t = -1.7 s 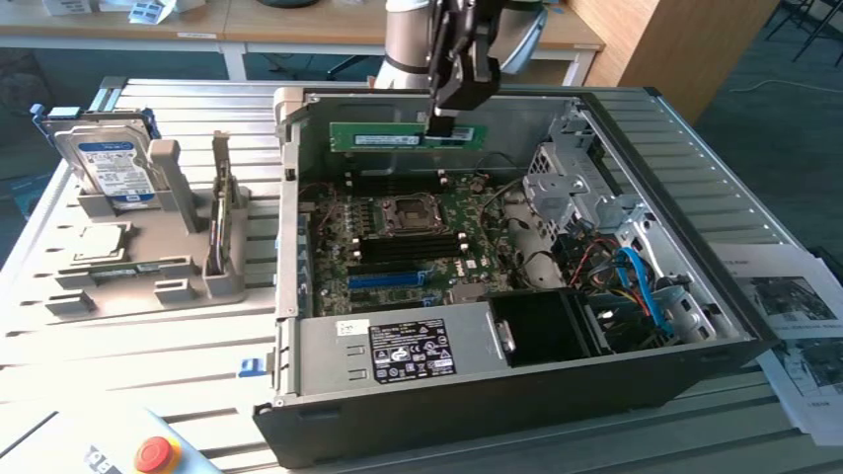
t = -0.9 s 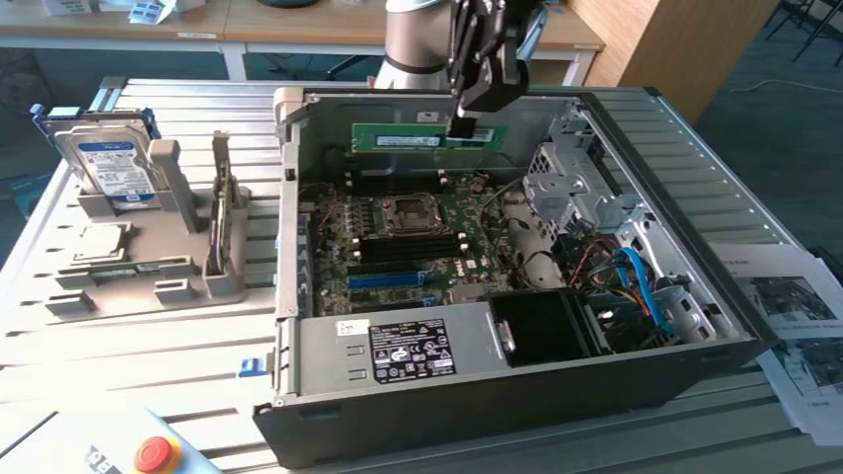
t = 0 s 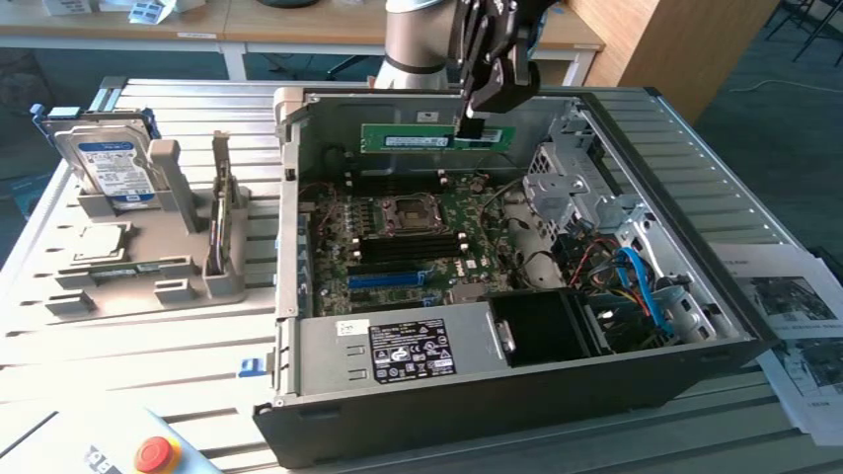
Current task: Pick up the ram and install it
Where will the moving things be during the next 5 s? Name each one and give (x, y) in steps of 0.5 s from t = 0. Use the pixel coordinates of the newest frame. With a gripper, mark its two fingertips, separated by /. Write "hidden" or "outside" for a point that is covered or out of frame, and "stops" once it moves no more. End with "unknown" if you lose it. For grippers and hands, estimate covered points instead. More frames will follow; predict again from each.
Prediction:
green RAM stick: (439, 138) (438, 142) (437, 147) (436, 153) (435, 158) stops
gripper: (465, 131)/(465, 132) (464, 133)/(465, 134) (463, 140)/(463, 141) (461, 147)/(462, 149) (460, 154)/(460, 155) stops

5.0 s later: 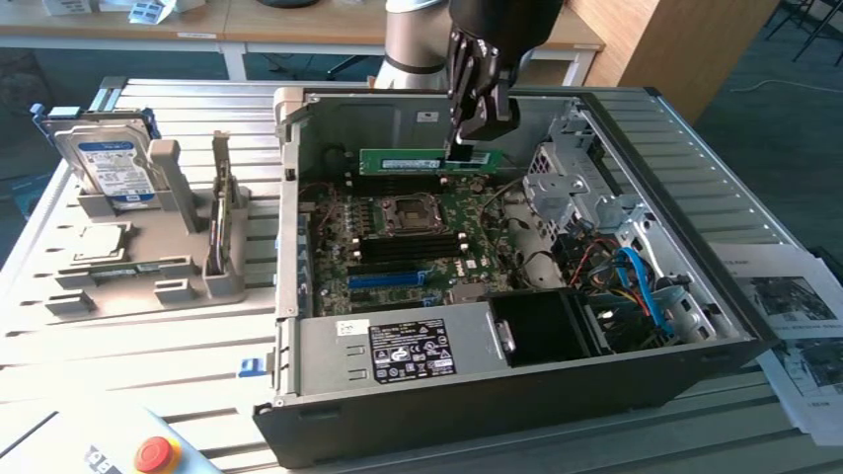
gripper: (456, 154)/(456, 155) (454, 151)/(454, 153) (452, 148)/(453, 149) (451, 145)/(451, 146) (449, 142)/(449, 144) (448, 140)/(448, 141) (448, 140)/(448, 141) (448, 140)/(448, 141) (448, 140)/(448, 141) (445, 142)/(446, 143) (440, 146)/(440, 147)

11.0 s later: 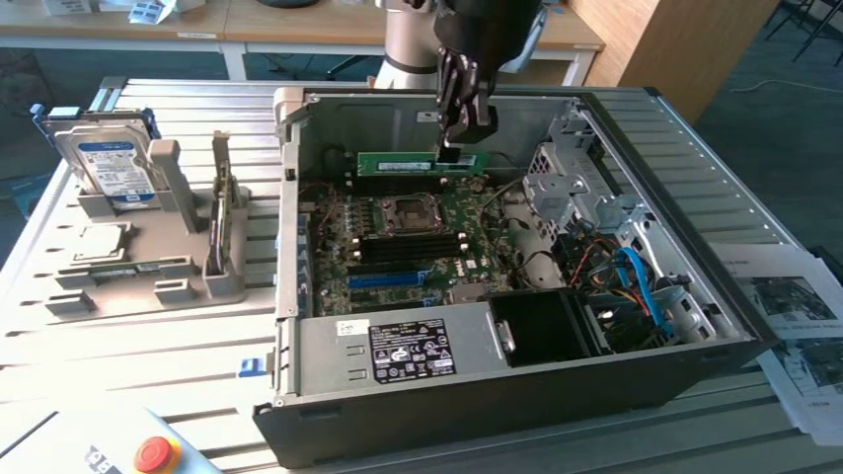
green RAM stick: (421, 165) (421, 163) (421, 165) (420, 168) (419, 171) (422, 171) (425, 171) (426, 172) (426, 176) (425, 180) (424, 184)
gripper: (445, 156)/(445, 157) (444, 155)/(444, 156) (443, 158)/(443, 159) (442, 162)/(442, 163) (442, 165)/(442, 166) (444, 165)/(444, 166) (449, 164)/(449, 166) (449, 166)/(449, 167) (448, 169)/(448, 171) (447, 174)/(447, 175) (446, 179)/(446, 180)

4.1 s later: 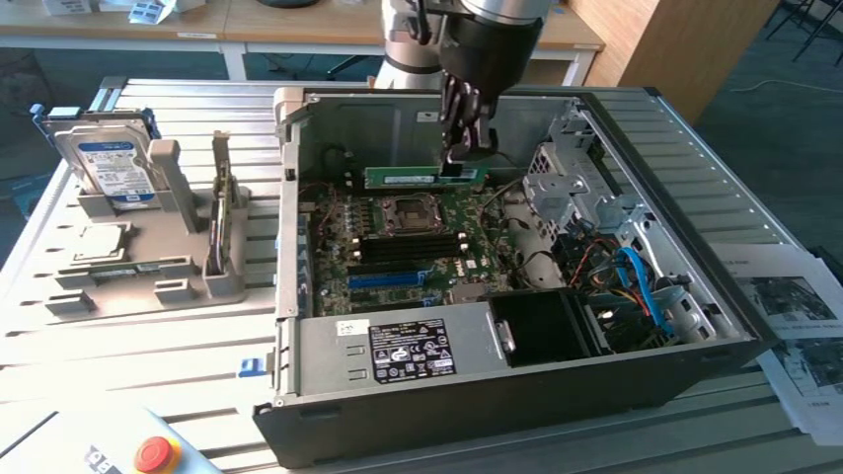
green RAM stick: (425, 176) (425, 181) (424, 185) (424, 190) (423, 195) (422, 200) (421, 205) (421, 210) (420, 216) (419, 221) (419, 225)
gripper: (448, 170)/(448, 172) (447, 175)/(447, 176) (446, 180)/(446, 181) (445, 185)/(445, 186) (444, 190)/(444, 191) (443, 195)/(443, 196) (442, 200)/(442, 201) (440, 206)/(441, 207) (439, 211)/(440, 212) (439, 215)/(439, 216) (438, 219)/(438, 221)

